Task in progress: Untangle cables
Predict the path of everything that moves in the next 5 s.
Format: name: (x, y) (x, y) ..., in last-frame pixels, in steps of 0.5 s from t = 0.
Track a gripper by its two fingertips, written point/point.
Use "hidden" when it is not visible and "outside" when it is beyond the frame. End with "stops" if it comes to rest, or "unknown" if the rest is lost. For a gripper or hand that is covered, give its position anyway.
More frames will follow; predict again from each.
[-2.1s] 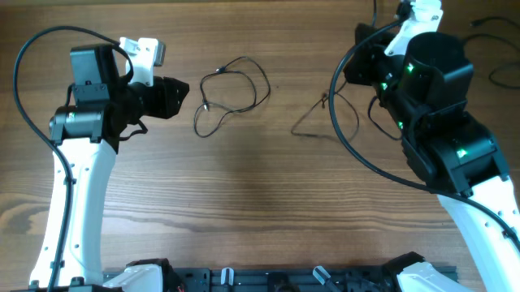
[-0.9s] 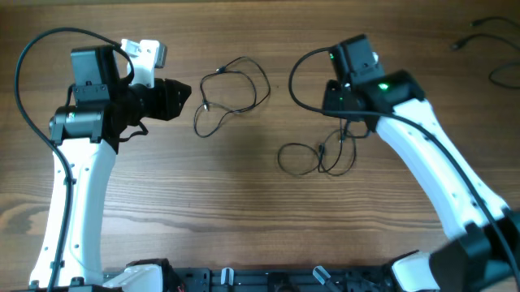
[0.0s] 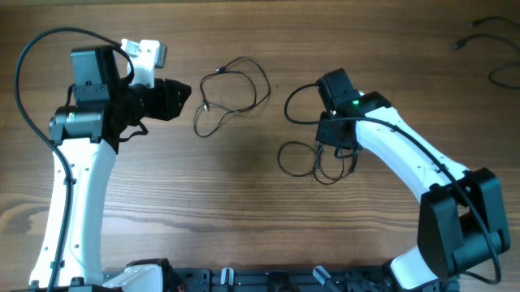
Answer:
black cable: (321, 161) (321, 161) (321, 161) (321, 161) (321, 161) (321, 161) (321, 161) (319, 161) (314, 142) (313, 122) (333, 94)
robot's right gripper: (331, 136)/(338, 138) (320, 134)/(339, 139) (321, 140)/(340, 146) (323, 137)/(341, 145) (320, 140)/(338, 148) (318, 136)/(336, 145) (318, 133)/(336, 141) (327, 142)/(330, 143) (317, 125)/(317, 125) (313, 90)/(314, 90) (330, 51)/(331, 51)

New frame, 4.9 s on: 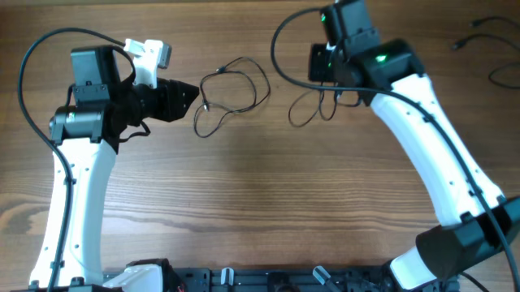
black cable: (323, 99) (374, 76) (443, 70) (499, 74) (513, 90) (510, 107) (506, 120) (505, 128) stops
robot's left gripper: (180, 86)/(197, 90) (180, 85)/(197, 89) (180, 85)/(197, 89) (180, 87)/(198, 91) (180, 90)/(198, 94) (181, 93)/(199, 97) (193, 96)/(211, 101) (192, 93)/(211, 99) (192, 93)/(211, 99) (192, 92)/(211, 98) (188, 83)/(213, 92)
robot's right gripper: (323, 63)/(324, 63) (387, 30)/(387, 30) (474, 23)/(475, 24) outside outside outside outside outside outside outside outside

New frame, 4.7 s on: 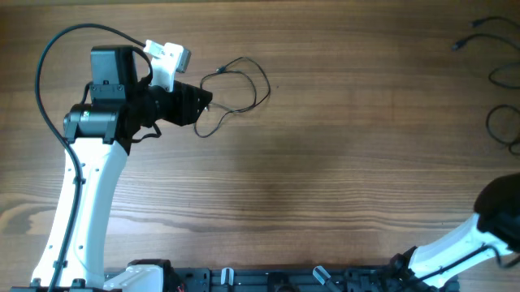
robot's left gripper: (191, 88)/(211, 95) (187, 80)/(212, 89) (166, 84)/(195, 85) (152, 86)/(182, 83) (148, 87)/(178, 82) (148, 87)/(178, 83) (147, 88)/(178, 83) (149, 88)/(180, 84) (149, 87)/(182, 85) (149, 84)/(182, 88) (147, 85)/(178, 90)
robot's right gripper: outside (492, 24)/outside (408, 26)/(458, 42) (348, 37)/(398, 41) (312, 50)/(360, 47) (273, 57)/(316, 49) (241, 72)/(280, 60) (235, 91)/(271, 79) (238, 94)/(274, 81) (246, 104)/(282, 98) (242, 96)/(278, 97)

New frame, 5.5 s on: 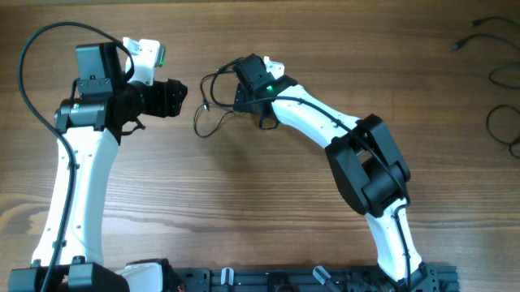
thin black cable with silver plug: (232, 95) (232, 97) (240, 106) (253, 103) (267, 96) (278, 91) (276, 95) stops
robot's left gripper: (156, 84)/(186, 90) (159, 84)/(188, 90) (159, 84)/(188, 90) (159, 84)/(188, 90) (160, 83)/(189, 90) (162, 84)/(191, 90) (163, 85)/(192, 91) (166, 85)/(194, 91) stops
robot's right gripper: (244, 100)/(278, 106) (252, 105)/(268, 109) (267, 108)/(267, 108) (300, 80)/(301, 80) (304, 75)/(305, 75) (303, 76)/(304, 76) (288, 75)/(316, 80) (280, 95)/(307, 101) (280, 101)/(304, 109) stops

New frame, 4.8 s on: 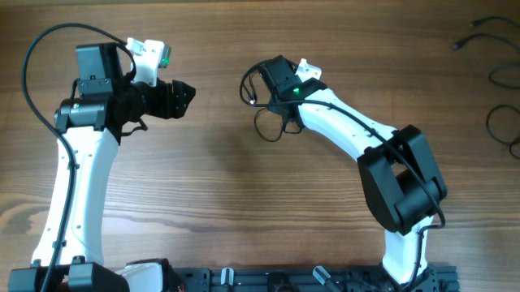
thin black cable with silver plug: (275, 97) (275, 98) (275, 99) (275, 99) (275, 99) (275, 99) (277, 103) (278, 106) (294, 105) (315, 103) (362, 88)
robot's left gripper: (166, 84)/(194, 91) (169, 84)/(196, 91) (169, 84)/(196, 91) (169, 84)/(196, 91) (169, 85)/(196, 92) (169, 86)/(196, 92) (169, 86)/(196, 92) (169, 85)/(196, 92) (169, 85)/(196, 92) (170, 90)/(197, 96) (189, 92)/(215, 101)
robot's right gripper: (282, 100)/(305, 109) (282, 104)/(305, 112) (282, 105)/(305, 114) (286, 99)/(309, 108) (292, 96)/(315, 106) (291, 98)/(313, 108) (300, 104)/(301, 104) (297, 105)/(298, 105) (305, 93)/(306, 93) (324, 82)/(325, 83) (366, 63)/(367, 63)

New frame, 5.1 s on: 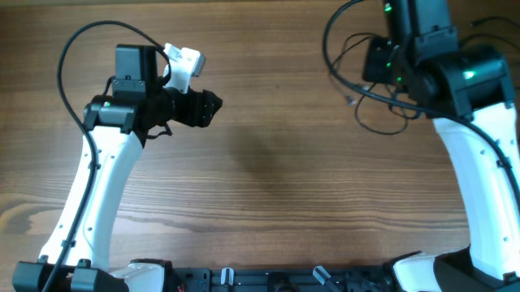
thin black cable with silver plug: (372, 84) (441, 91) (508, 123) hidden hidden hidden hidden hidden hidden hidden hidden
robot's left gripper: (193, 92)/(220, 102) (185, 87)/(215, 93) (175, 84)/(206, 89) (174, 82)/(206, 87) (175, 76)/(206, 81) (178, 77)/(209, 82) stops
robot's right gripper: (386, 56)/(386, 56) (467, 62)/(468, 62) outside outside outside outside outside outside outside outside outside

